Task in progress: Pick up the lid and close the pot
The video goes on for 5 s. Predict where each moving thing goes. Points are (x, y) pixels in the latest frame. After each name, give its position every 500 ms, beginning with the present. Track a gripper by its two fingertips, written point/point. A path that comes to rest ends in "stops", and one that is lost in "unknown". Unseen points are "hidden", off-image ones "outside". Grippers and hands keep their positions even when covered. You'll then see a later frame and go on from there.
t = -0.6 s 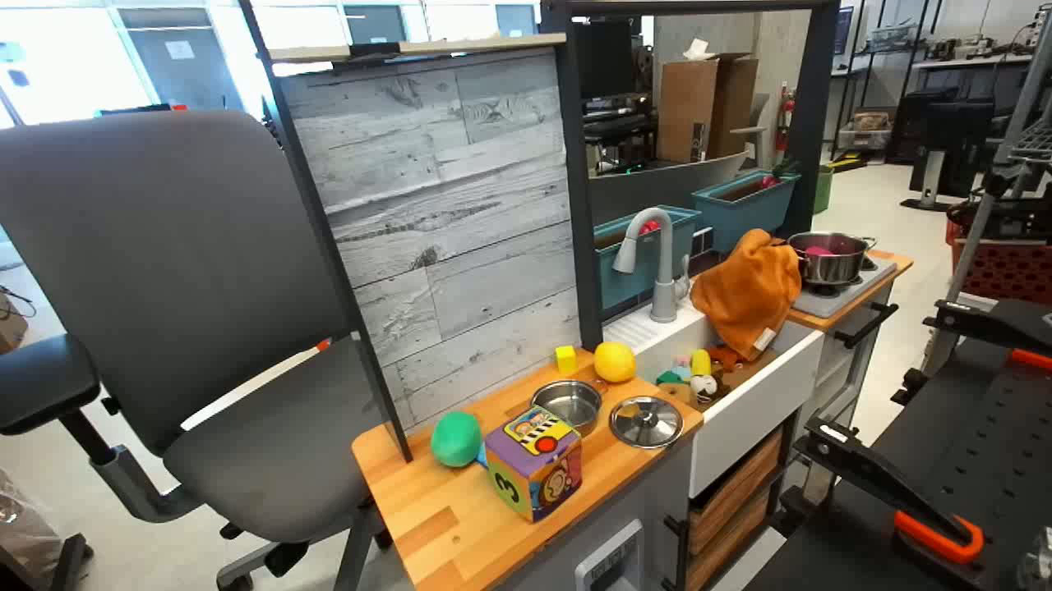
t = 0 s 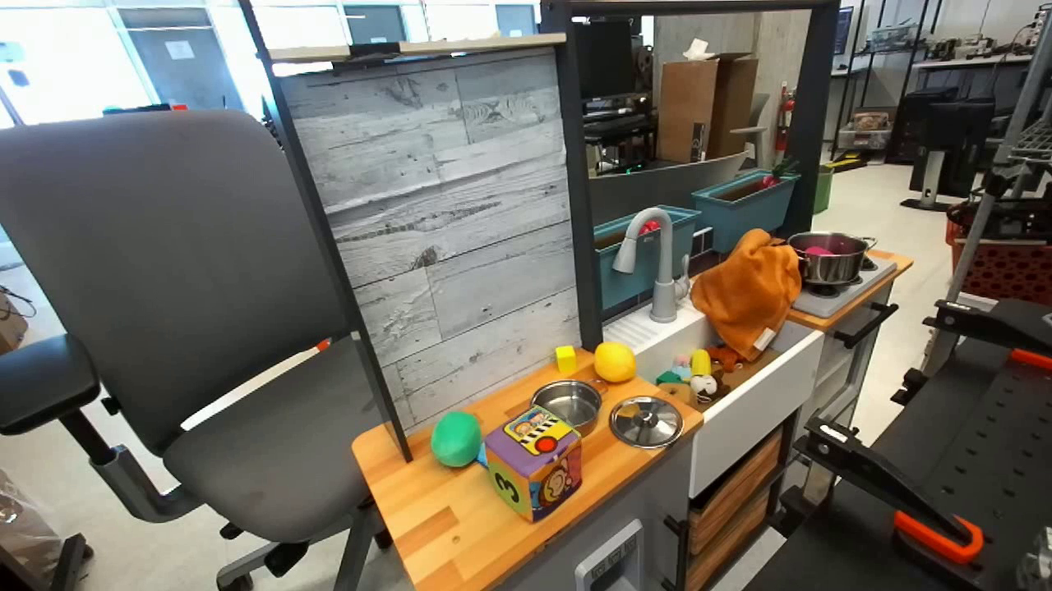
round steel lid: (644, 422) (644, 422) (644, 422) (644, 422) (644, 422) (644, 422) (644, 422) (646, 420) (642, 418) (643, 406) (649, 387)
gripper: outside (982, 84)/(967, 106) (775, 198)/(751, 228) (670, 281)/(635, 316) (641, 360)/(604, 402) (654, 365)/(618, 405) (670, 381)/(634, 423) (666, 399)/(638, 430) (654, 408)/(646, 417) (649, 400)/(640, 409) (678, 378)/(670, 387)

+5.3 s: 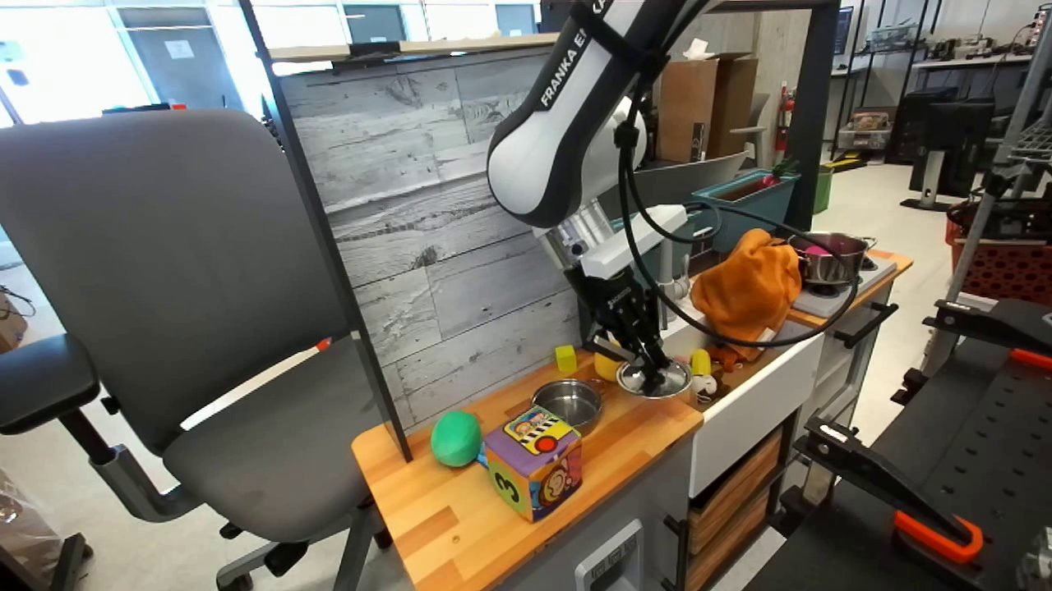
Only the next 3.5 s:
round steel lid: (653, 378) (601, 382) (562, 396) (569, 397) (575, 399) stops
gripper: (665, 366)/(656, 374) (612, 371)/(603, 380) (572, 383)/(563, 392) (577, 374)/(568, 383) (583, 380)/(574, 388) (601, 377)/(576, 403) (602, 364)/(562, 406) (601, 364)/(561, 406)

